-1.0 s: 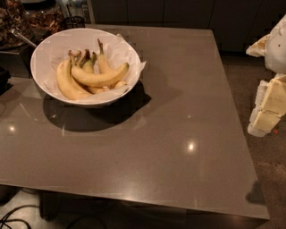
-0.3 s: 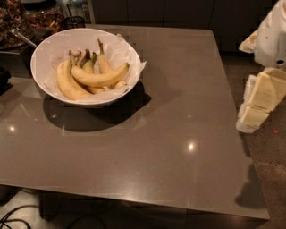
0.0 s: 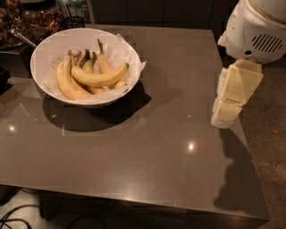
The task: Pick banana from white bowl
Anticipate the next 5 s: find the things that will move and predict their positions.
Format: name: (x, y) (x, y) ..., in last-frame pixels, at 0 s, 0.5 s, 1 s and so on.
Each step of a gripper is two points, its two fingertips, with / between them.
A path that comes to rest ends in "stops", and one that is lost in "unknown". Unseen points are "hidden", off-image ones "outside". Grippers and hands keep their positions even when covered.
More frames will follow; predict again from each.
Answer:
robot gripper: (221, 125)/(223, 94) (188, 118)/(188, 87) (165, 107)/(164, 78) (147, 94)/(146, 69) (139, 87)/(138, 62) (130, 79)/(130, 54) (110, 72)/(112, 50) (94, 71)/(98, 52) (84, 73)/(91, 56) (85, 78)/(92, 63) (88, 82)/(95, 66)

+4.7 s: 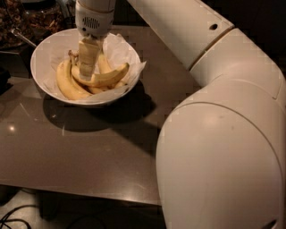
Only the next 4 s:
yellow banana: (98, 77) (98, 77) (98, 77) (98, 77) (98, 77) (98, 76) (99, 70) (100, 70) (102, 84)
robot gripper: (85, 80)/(92, 64) (90, 84)/(96, 67) (92, 87)/(99, 70) (95, 88)/(100, 74) (96, 87)/(99, 77) (96, 87)/(99, 77) (98, 83)/(101, 72) (100, 84)/(103, 73) (101, 99)/(104, 86)

